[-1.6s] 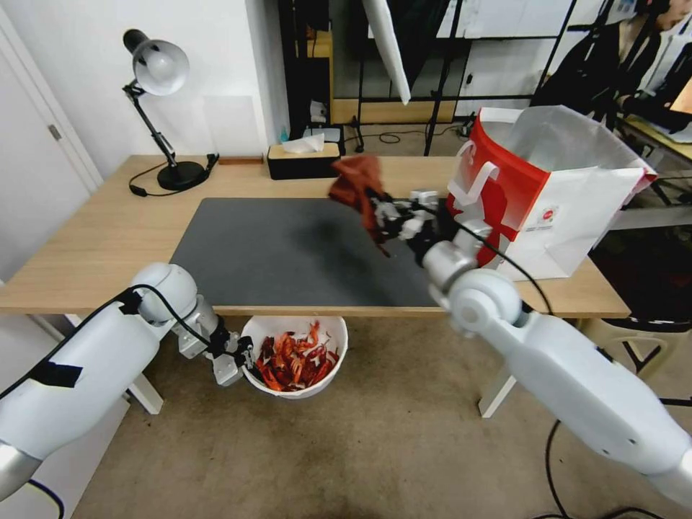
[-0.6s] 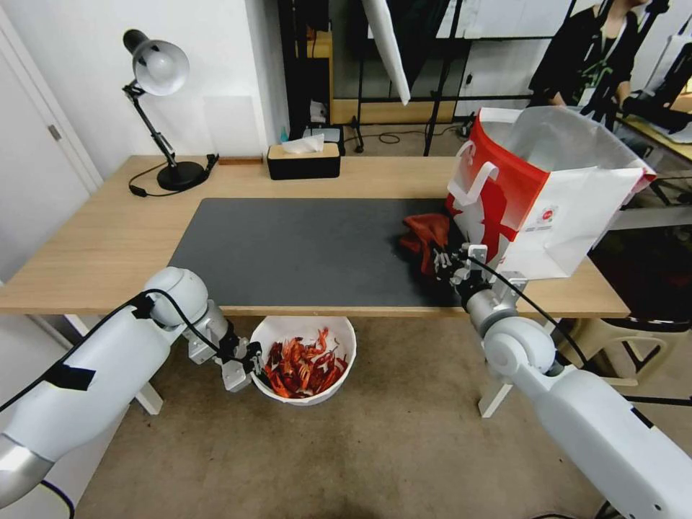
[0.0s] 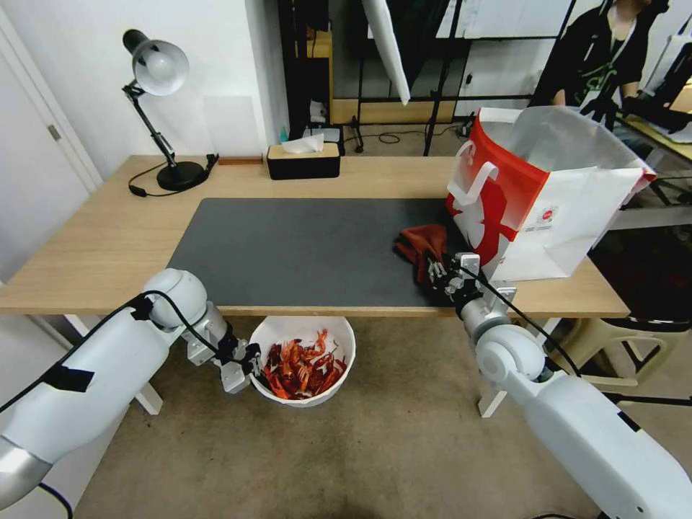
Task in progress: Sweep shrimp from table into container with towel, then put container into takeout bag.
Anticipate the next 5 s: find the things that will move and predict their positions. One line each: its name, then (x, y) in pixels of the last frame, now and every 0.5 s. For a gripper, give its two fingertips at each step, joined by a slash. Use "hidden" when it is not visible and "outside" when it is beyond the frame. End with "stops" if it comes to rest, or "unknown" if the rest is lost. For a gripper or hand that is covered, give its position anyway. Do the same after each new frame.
white round container with shrimp: (303, 359) (301, 362) (299, 366) (302, 395) (307, 409) (309, 362) (325, 288) (370, 232) (417, 185) (465, 137) (516, 103)
robot's left gripper: (268, 387)/(267, 387) (265, 391)/(265, 391) (264, 398)/(264, 398) (261, 426)/(261, 426) (262, 449)/(262, 449) (259, 410)/(258, 410) (280, 324)/(280, 325) (329, 277)/(329, 278) (378, 232)/(378, 233) (415, 184)/(415, 184) (473, 162)/(472, 162)
robot's right gripper: (438, 252)/(430, 252) (453, 239)/(421, 239) (483, 259)/(435, 266) (495, 297)/(444, 303) (497, 314)/(446, 321) (489, 310)/(439, 318) (484, 307)/(435, 316) (486, 307)/(437, 315) (488, 307)/(439, 315) stops

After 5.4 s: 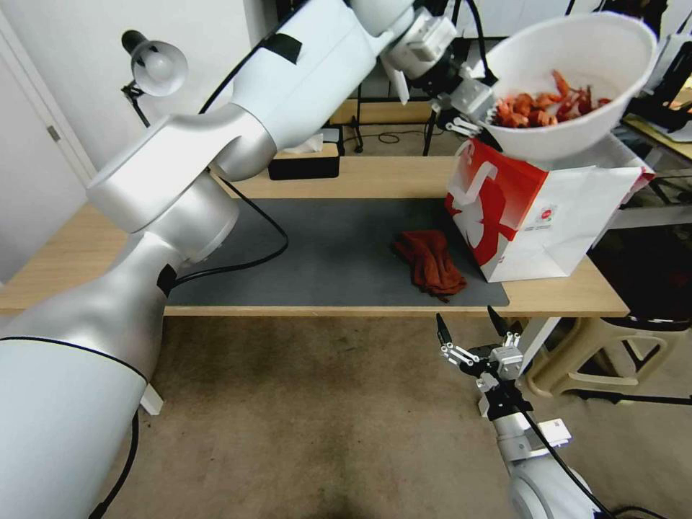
white round container with shrimp: (563, 87) (533, 71) (540, 71) (554, 77) (567, 75) (559, 89) (555, 93) (537, 136) (533, 179) stops
robot's left gripper: (500, 147)/(499, 147) (486, 136)/(485, 136) (501, 136)/(501, 136) (517, 147)/(517, 148) (532, 145)/(532, 145) (526, 158)/(526, 158) (522, 162)/(522, 162) (542, 135)/(529, 159) (597, 49)/(594, 116) (454, 49)/(510, 67) (280, 141)/(327, 153)
robot's right gripper: (489, 308)/(440, 316) (489, 309)/(439, 317) (487, 311)/(438, 319) (480, 310)/(431, 319) (478, 311)/(429, 319) (474, 310)/(426, 319) (473, 309)/(424, 318) (472, 309)/(424, 319) (475, 310)/(426, 319) (485, 303)/(434, 310) (500, 294)/(447, 298)

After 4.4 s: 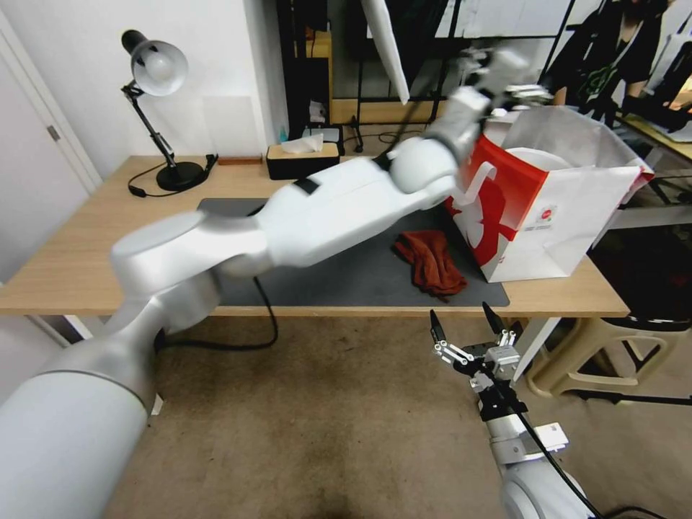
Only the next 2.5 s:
robot's left gripper: (507, 37)/(562, 68) (317, 119)/(363, 131) (230, 229)/(278, 241) (217, 284)/(266, 296) stops
robot's right gripper: (484, 305)/(433, 313) (495, 296)/(443, 301) (508, 289)/(453, 292) (499, 293)/(445, 295) stops

